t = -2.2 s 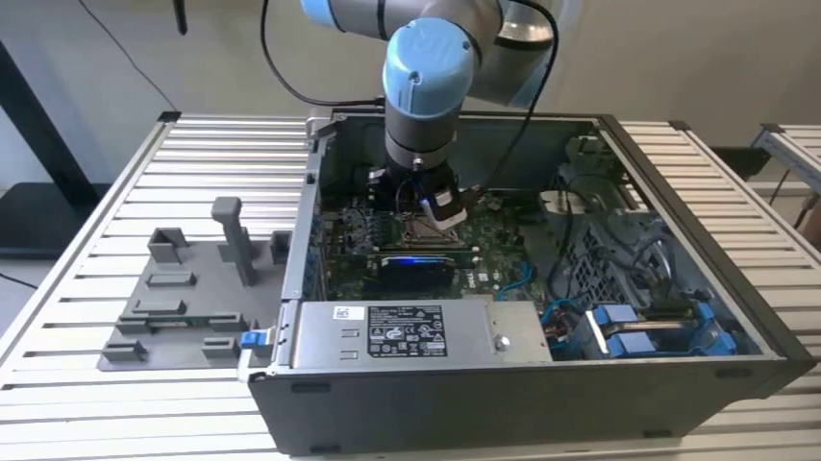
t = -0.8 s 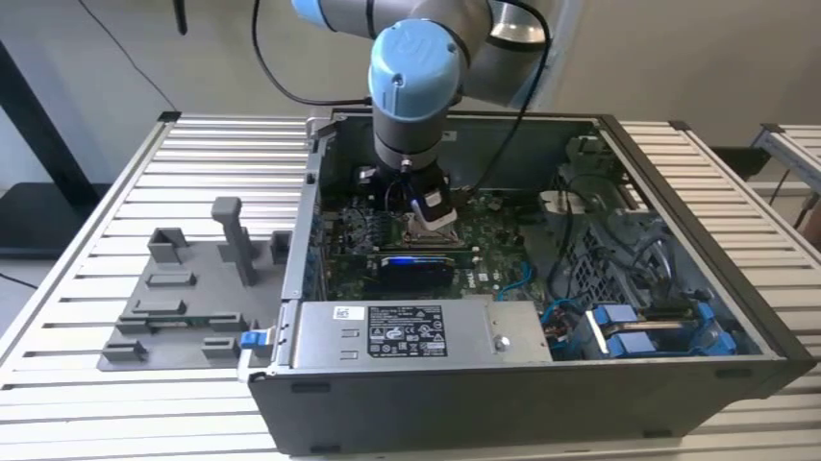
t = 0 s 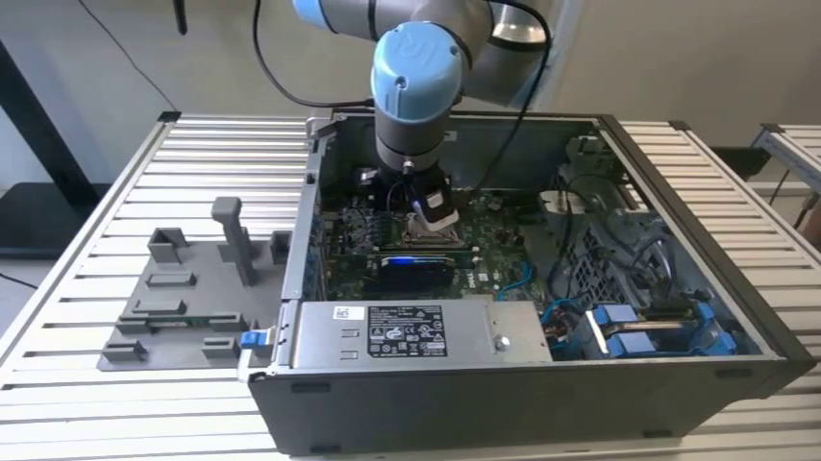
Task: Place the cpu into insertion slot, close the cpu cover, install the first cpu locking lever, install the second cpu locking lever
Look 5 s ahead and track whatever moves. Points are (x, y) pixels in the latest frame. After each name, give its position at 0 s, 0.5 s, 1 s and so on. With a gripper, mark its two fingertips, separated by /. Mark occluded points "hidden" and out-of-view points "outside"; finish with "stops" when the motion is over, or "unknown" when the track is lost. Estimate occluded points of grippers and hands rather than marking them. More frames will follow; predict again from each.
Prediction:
gripper: (404, 207)/(404, 207) (406, 208)/(406, 208) (406, 208)/(406, 208) (406, 208)/(406, 208) (406, 208)/(406, 208) (408, 209)/(407, 209) (410, 209)/(410, 209) (413, 210)/(412, 210) (415, 210)/(415, 210) stops

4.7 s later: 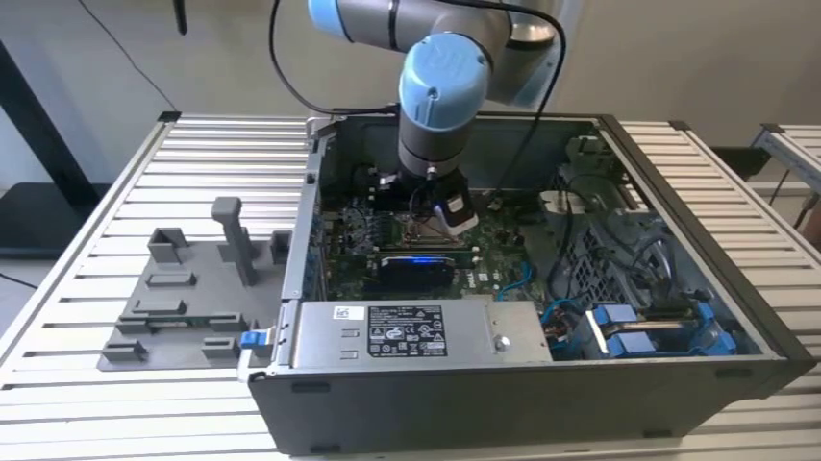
gripper: (419, 211)/(419, 211) (421, 212)/(421, 212) (425, 211)/(424, 211) (428, 211)/(427, 211) (430, 211)/(429, 211) (430, 210)/(430, 210) (430, 208)/(430, 208) (430, 205)/(429, 205) (423, 204)/(423, 204) (411, 205)/(410, 205) (402, 205)/(401, 205)

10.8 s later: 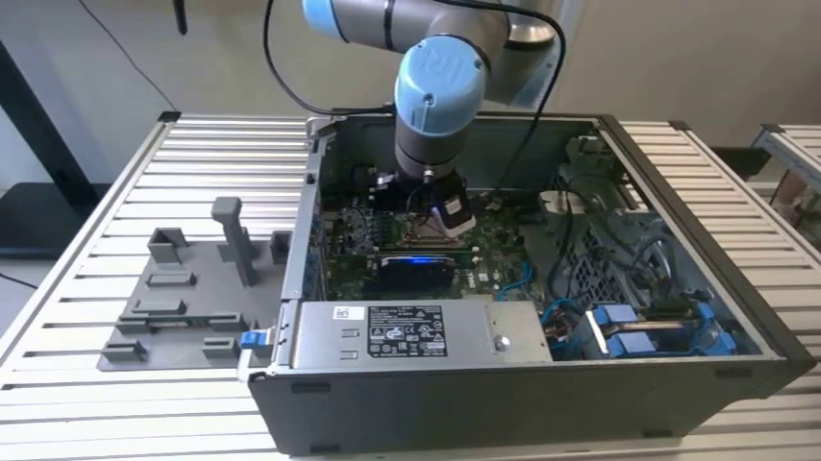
gripper: (417, 209)/(417, 209) (419, 209)/(419, 209) (421, 210)/(421, 210) (423, 210)/(423, 210) (425, 210)/(425, 210) (428, 210)/(427, 210) (430, 210)/(430, 210) (432, 211)/(432, 211) stops

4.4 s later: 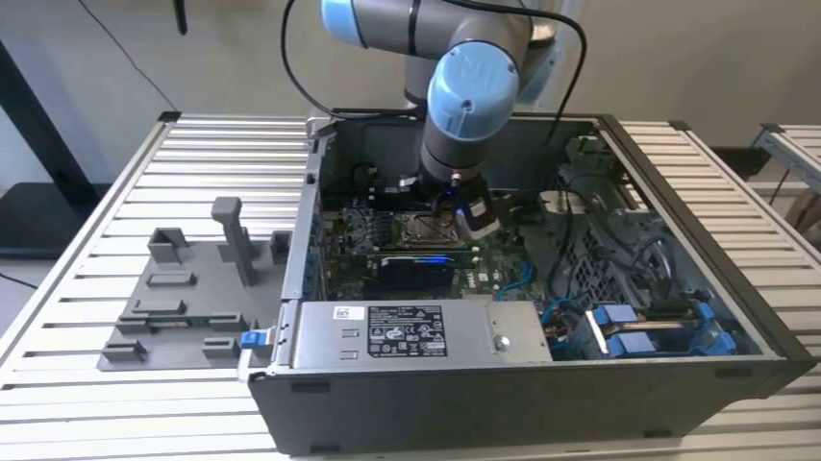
gripper: (436, 211)/(436, 211) (437, 212)/(437, 212) (437, 212)/(437, 212) (437, 211)/(437, 211) (437, 207)/(437, 207) (438, 199)/(437, 199) (439, 192)/(438, 192) (439, 188)/(439, 188) (438, 187)/(438, 187) (438, 185)/(437, 185) (438, 173)/(438, 173)

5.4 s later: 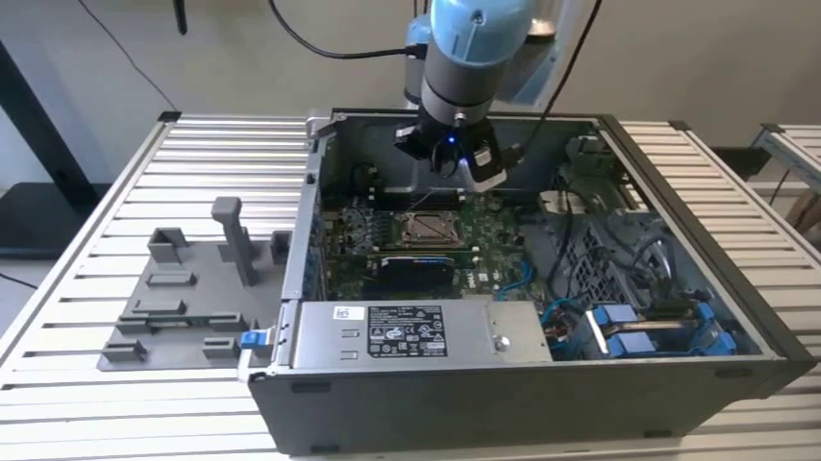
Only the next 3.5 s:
gripper: (435, 167)/(435, 167) (426, 171)/(426, 171) (417, 177)/(417, 177) (405, 181)/(404, 181) (404, 185)/(404, 185) (404, 188)/(404, 188) (403, 192)/(403, 192) (402, 196)/(402, 196)

